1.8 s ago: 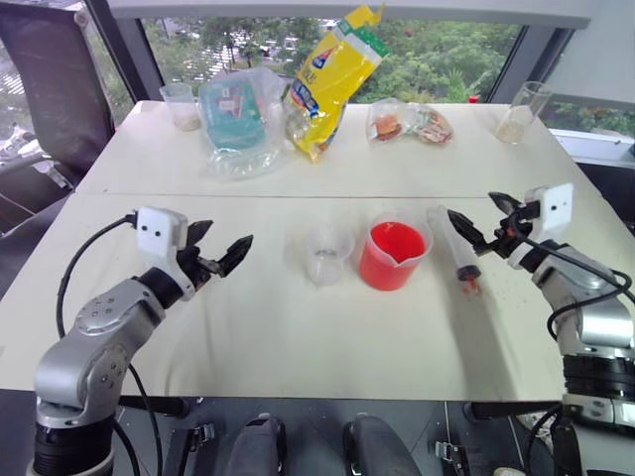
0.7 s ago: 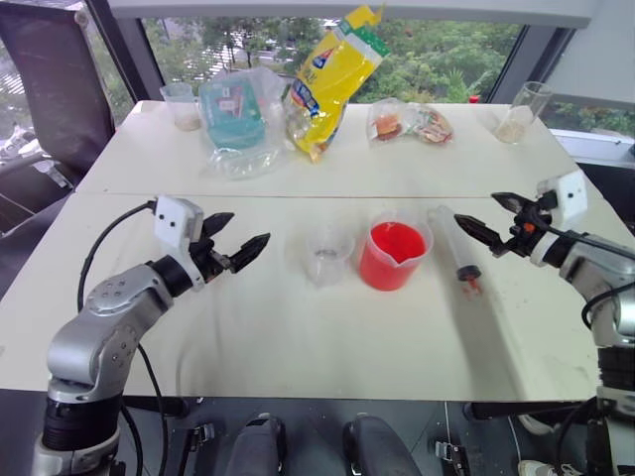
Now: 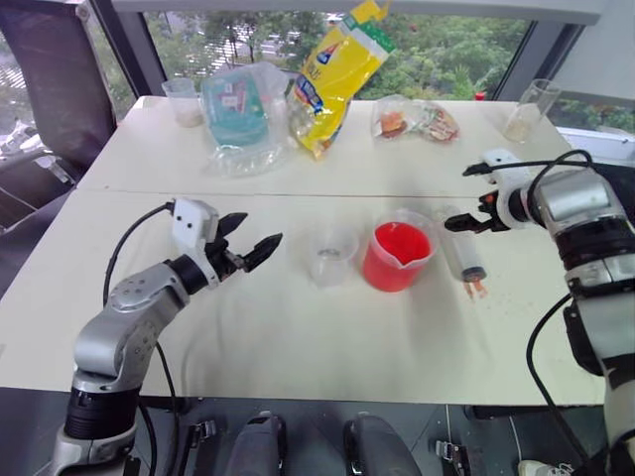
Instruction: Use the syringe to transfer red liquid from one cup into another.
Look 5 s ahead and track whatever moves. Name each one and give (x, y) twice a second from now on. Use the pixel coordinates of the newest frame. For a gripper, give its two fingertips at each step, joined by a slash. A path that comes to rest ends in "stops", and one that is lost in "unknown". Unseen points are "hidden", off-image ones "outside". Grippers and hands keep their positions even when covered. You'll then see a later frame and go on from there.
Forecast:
clear plastic syringe: (457, 245) (456, 245) (444, 179) (414, 154) (398, 186) (396, 196) (394, 195) (388, 201) (399, 197) (406, 191) (404, 183)
left gripper: (248, 213)/(283, 233) (244, 218)/(280, 238) (233, 179)/(270, 199) (255, 133)/(287, 159) (313, 127)/(337, 158) (365, 136)/(384, 169) (394, 148)/(413, 182) (409, 161)/(413, 168) (420, 153)/(425, 158) (428, 142)/(434, 147) (423, 131)/(431, 146)
right gripper: (444, 225)/(478, 201) (434, 240)/(459, 228) (425, 172)/(451, 162) (398, 146)/(428, 136) (382, 180)/(413, 173) (378, 192)/(408, 184) (376, 191)/(407, 182) (370, 199)/(401, 189) (381, 197)/(413, 187) (387, 193)/(420, 183) (385, 193)/(417, 182)

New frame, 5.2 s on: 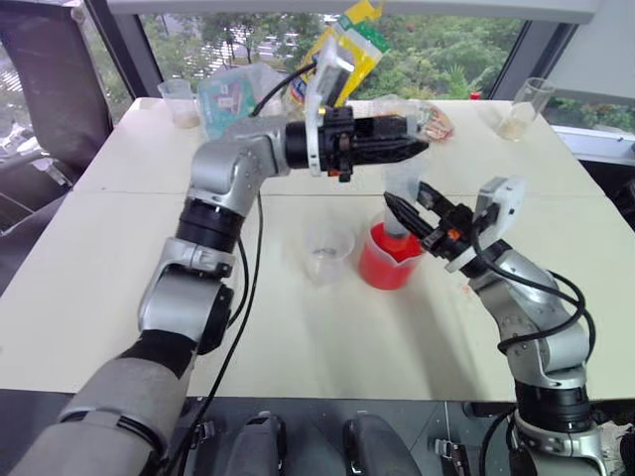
clear plastic syringe: (403, 180) (398, 149) (394, 117) (337, 169) (334, 177) (334, 178) (327, 181) (324, 192) (322, 197) (335, 190) (400, 151)
left gripper: (421, 127)/(430, 145) (361, 119)/(377, 141) (301, 110)/(323, 137) (295, 104)/(319, 135) (338, 113)/(358, 144) (339, 113)/(359, 143) (346, 110)/(355, 120) (342, 128)/(350, 141) (338, 138)/(347, 153) (331, 145)/(342, 162) (293, 166)/(313, 189)
right gripper: (384, 192)/(416, 181) (379, 159)/(414, 146) (373, 126)/(413, 110) (319, 177)/(350, 163) (316, 185)/(347, 172) (316, 187)/(346, 174) (311, 193)/(341, 178) (307, 202)/(337, 186) (306, 201)/(335, 183) (319, 191)/(348, 174) (385, 144)/(412, 134)

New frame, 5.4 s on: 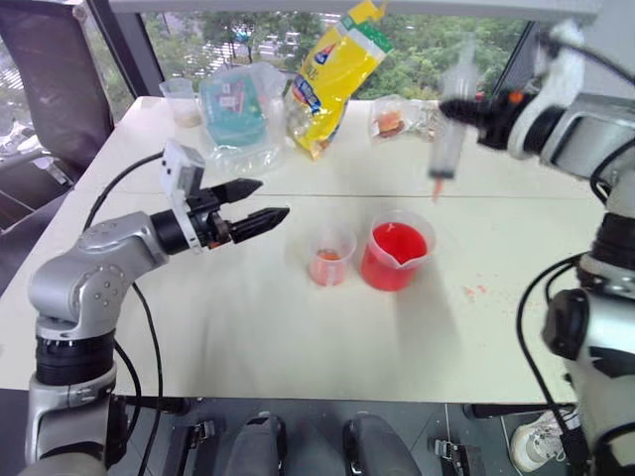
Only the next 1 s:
clear plastic syringe: (452, 120) (461, 247) (461, 247)
left gripper: (263, 183)/(290, 210) (266, 194)/(294, 223) (265, 206)/(292, 238)
right gripper: (439, 107)/(463, 102) (440, 234)/(464, 220) (443, 220)/(480, 204)

